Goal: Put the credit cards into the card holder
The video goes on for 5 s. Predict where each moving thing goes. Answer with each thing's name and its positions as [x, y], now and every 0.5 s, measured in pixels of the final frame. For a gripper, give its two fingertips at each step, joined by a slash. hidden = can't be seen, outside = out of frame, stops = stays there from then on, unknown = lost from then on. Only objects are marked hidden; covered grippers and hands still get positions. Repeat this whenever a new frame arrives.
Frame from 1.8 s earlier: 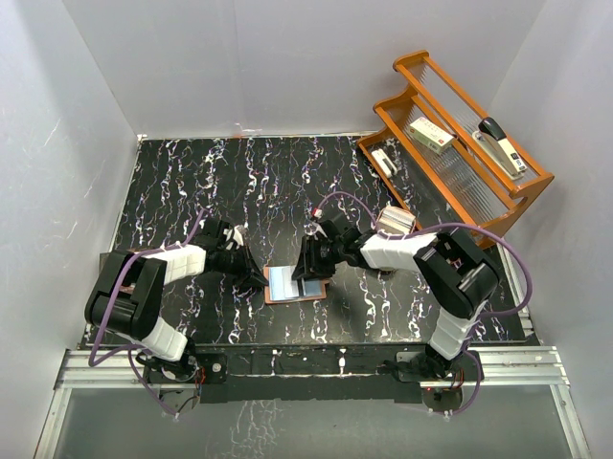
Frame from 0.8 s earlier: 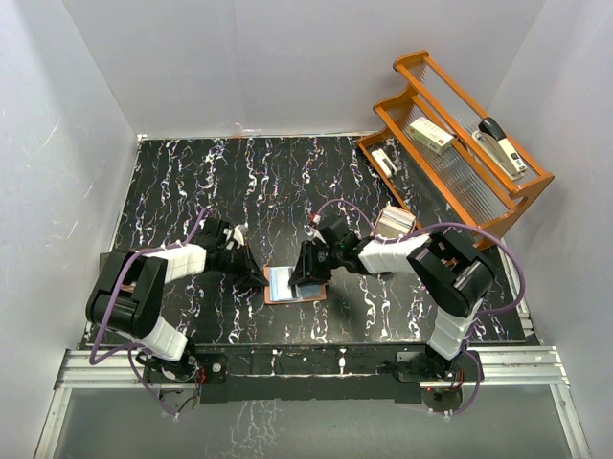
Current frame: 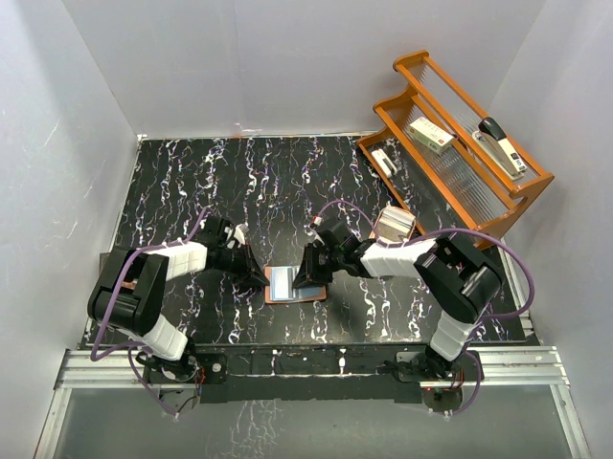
robot's left gripper: [268, 284]/[269, 283] [266, 280]/[270, 278] [266, 268]/[278, 260] [272, 271]/[282, 262] [273, 272]/[282, 264] [277, 272]/[284, 266] [282, 274]/[289, 268] [286, 270]/[290, 267] [284, 268]/[285, 268] [279, 272]/[280, 272] [280, 273]/[288, 270]
robot's right gripper: [293, 285]/[295, 286] [295, 287]/[299, 288] [292, 278]/[296, 278] [296, 282]/[298, 282] [296, 282]/[298, 282] [296, 282]/[298, 282] [302, 279]/[307, 279] [322, 246]/[331, 244] [361, 229]/[376, 224] [371, 230]/[388, 220] [378, 226]/[393, 214]

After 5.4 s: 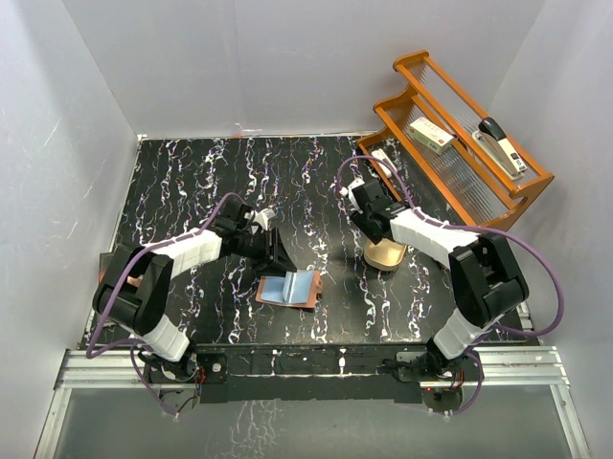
credit card with black stripe: [288, 286] [296, 287] [301, 289] [301, 289] [301, 289] [302, 289] [302, 289] [302, 289] [302, 289] [308, 288] [311, 287]
robot's left gripper: [288, 275]/[296, 270] [295, 272]/[303, 267] [299, 278]/[308, 272] [282, 275]/[295, 272] [269, 276]/[285, 274] [263, 276]/[281, 274] [260, 280]/[278, 277] [260, 281]/[278, 278] [262, 287]/[278, 284] [271, 293]/[285, 288] [274, 274]/[292, 268]
robot's right gripper: [381, 232]/[396, 219] [385, 232]/[398, 220] [387, 231]/[399, 218] [388, 228]/[398, 217] [389, 224]/[396, 216] [388, 233]/[400, 220] [394, 227]/[400, 221] [395, 225]/[398, 221] [396, 224]/[398, 222] [388, 227]/[390, 225] [376, 232]/[378, 231]

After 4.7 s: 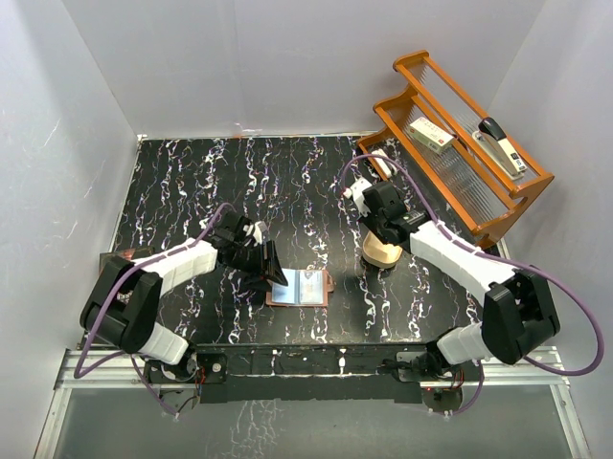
silver credit card: hidden hidden [317, 238] [313, 234] [311, 238] [306, 246] [300, 255] [295, 263] [292, 274] [291, 279] [290, 283]
robot's left gripper: [272, 289]/[287, 283] [278, 259]/[296, 252] [295, 238]/[306, 231] [304, 227]/[304, 226] [303, 232]/[304, 231] [303, 232]/[303, 232] [296, 243]/[297, 242] [289, 257]/[290, 257] [288, 267]/[289, 267] [287, 272]/[288, 272] [287, 278]/[287, 277]
robot's right gripper: [386, 229]/[388, 228] [363, 227]/[365, 226] [328, 238]/[329, 237] [320, 237]/[321, 237] [319, 241]/[320, 241] [317, 241]/[317, 241] [319, 244]/[325, 244] [326, 260]/[333, 262] [322, 273]/[331, 274] [328, 282]/[334, 282] [329, 281]/[335, 281]

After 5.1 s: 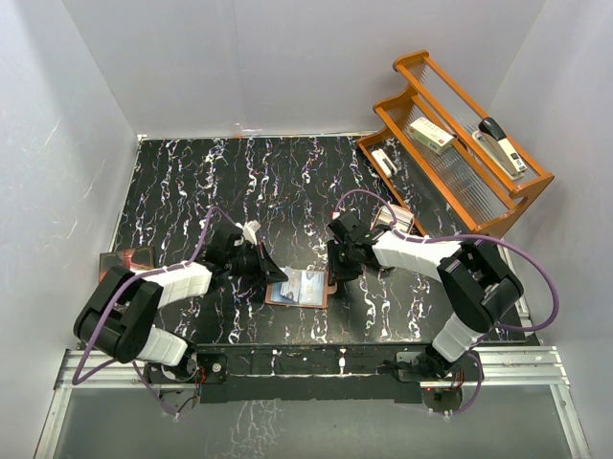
robot's right gripper: [330, 281]/[335, 281] [330, 282]/[336, 282] [327, 279]/[336, 279] [322, 284]/[332, 283] [326, 287]/[332, 286] [325, 287]/[331, 286] [325, 287]/[331, 286] [325, 287]/[331, 286] [326, 286]/[332, 286] [326, 289]/[336, 289] [332, 293]/[339, 294]

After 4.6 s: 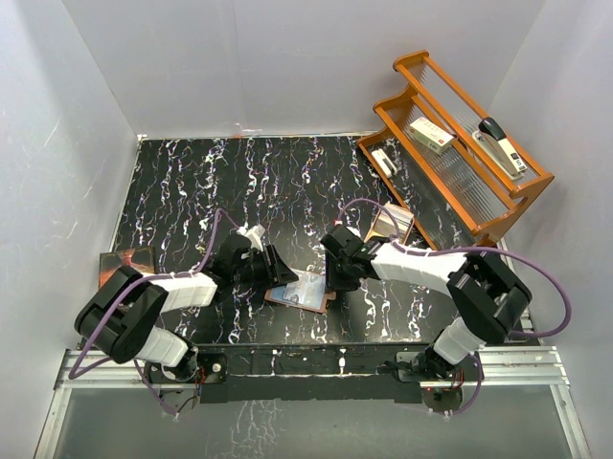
silver credit card: [298, 288] [302, 289] [306, 290] [310, 291] [313, 291] [314, 290] [313, 290] [313, 290] [317, 288] stops
robot's left gripper: [288, 281]/[297, 277] [288, 282]/[297, 279] [295, 284]/[303, 280] [305, 285]/[312, 283] [299, 281]/[313, 278] [282, 280]/[300, 278] [272, 281]/[291, 281] [271, 286]/[290, 286] [277, 291]/[294, 289] stops
robot's right gripper: [327, 289]/[336, 290] [332, 294]/[339, 295] [329, 293]/[334, 293] [328, 292]/[333, 292] [329, 281]/[338, 281] [338, 239]/[349, 235] [376, 222]/[390, 215] [384, 223]/[397, 213] [385, 220]/[394, 214] [387, 216]/[391, 213] [385, 216]/[388, 215]

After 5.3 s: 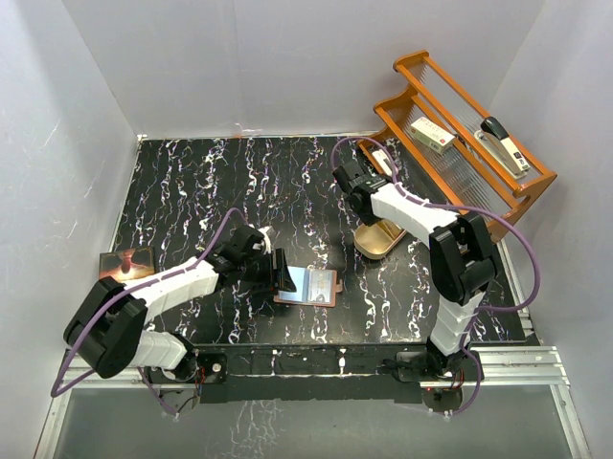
silver credit card: hidden hidden [336, 252] [321, 279] [314, 283] [311, 285] [310, 285] [310, 285] [310, 284] [307, 285] [303, 286]
robot's left gripper: [278, 292]/[295, 289] [280, 284]/[289, 282] [282, 280]/[283, 279] [278, 289]/[280, 288] [278, 291]/[279, 291] stops
robot's right gripper: [381, 218]/[382, 217] [364, 210]/[366, 210] [336, 235]/[337, 235] [323, 262]/[325, 262] [317, 269]/[319, 269] [316, 275]/[317, 275] [314, 276]/[316, 276] [316, 275]/[318, 275] [316, 271]/[318, 271] [313, 275]/[315, 275] [304, 274]/[313, 275]

